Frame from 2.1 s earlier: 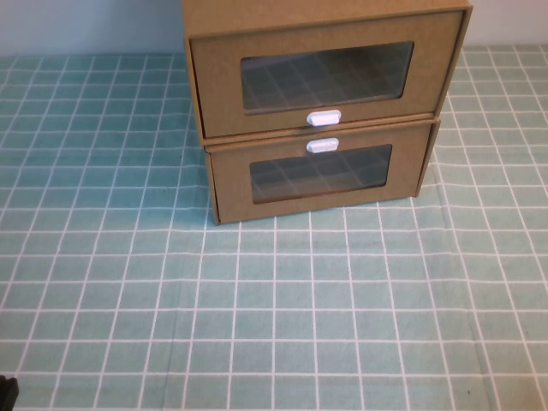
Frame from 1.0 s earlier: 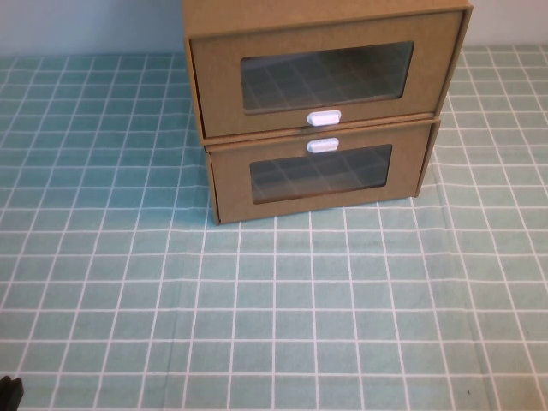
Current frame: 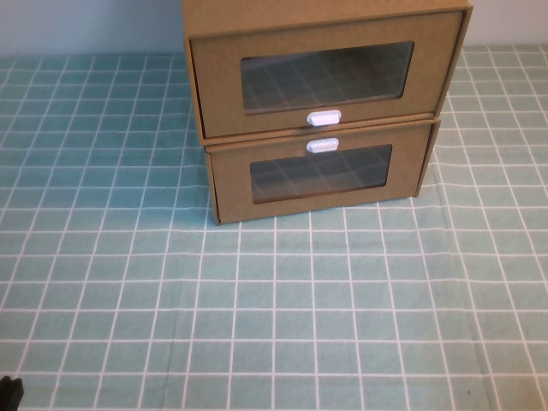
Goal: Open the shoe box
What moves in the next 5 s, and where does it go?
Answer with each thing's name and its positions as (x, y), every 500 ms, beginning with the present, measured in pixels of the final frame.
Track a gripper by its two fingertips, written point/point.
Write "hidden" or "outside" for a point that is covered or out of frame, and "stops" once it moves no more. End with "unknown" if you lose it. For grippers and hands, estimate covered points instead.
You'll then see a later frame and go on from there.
left gripper: (7, 377)/(19, 379) (7, 377)/(19, 379) (7, 377)/(19, 379) (7, 377)/(19, 379) (7, 377)/(19, 379) outside outside outside outside outside (7, 55)/(19, 98)

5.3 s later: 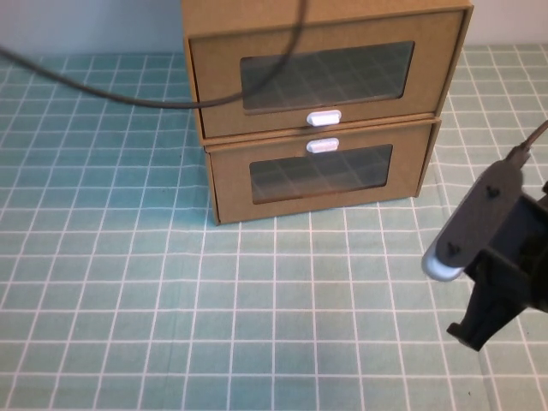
two-tier cardboard shoe box: (321, 101) (321, 101) (321, 101) (321, 101) (321, 101) (303, 99) (279, 96) (275, 96) (276, 99) stops
cardboard drawer with window and white handle: (324, 69) (324, 69) (324, 69) (324, 69) (324, 69) (304, 65) (279, 62) (274, 61) (275, 66) (277, 70) (278, 73)
left gripper: outside outside (232, 13)/(223, 37) (204, 71)/(194, 87) (193, 83)/(182, 101) (174, 69)/(163, 87) (150, 51)/(140, 70) outside (207, 0)/(202, 7) (217, 0)/(212, 8) (226, 0)/(223, 9)
right gripper: (454, 250)/(464, 233) (451, 252)/(461, 235) (449, 252)/(459, 235) (445, 249)/(455, 232) (444, 248)/(454, 231) (444, 248)/(454, 231) (444, 248)/(454, 231) (386, 224)/(392, 213) (312, 191)/(319, 177) (277, 161)/(283, 144) (257, 136)/(263, 117)

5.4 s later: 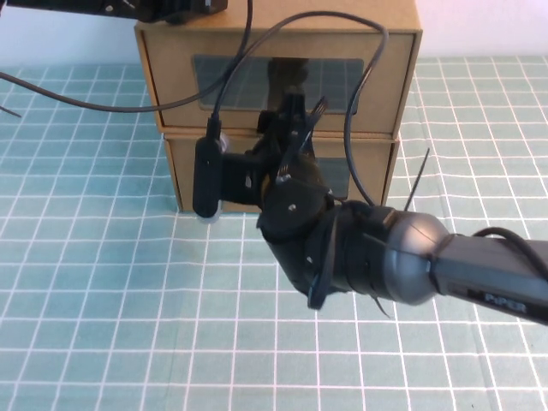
cardboard drawer with window and white handle: (278, 73) (279, 71) (283, 69) (273, 84) (266, 103) (271, 128) (265, 134) stops
left gripper: (226, 0)/(223, 9) (228, 0)/(224, 8) (231, 0)/(228, 6) (228, 0)/(223, 3) (218, 0)/(211, 0) (218, 0)/(211, 0) (218, 0)/(211, 0) outside outside outside outside
right gripper: (260, 131)/(265, 113) (271, 122)/(275, 105) (274, 122)/(277, 111) (264, 144)/(268, 131) (257, 183)/(261, 170) (261, 234)/(266, 222) (239, 245)/(245, 225) (313, 194)/(320, 174) (427, 131)/(433, 114) outside outside

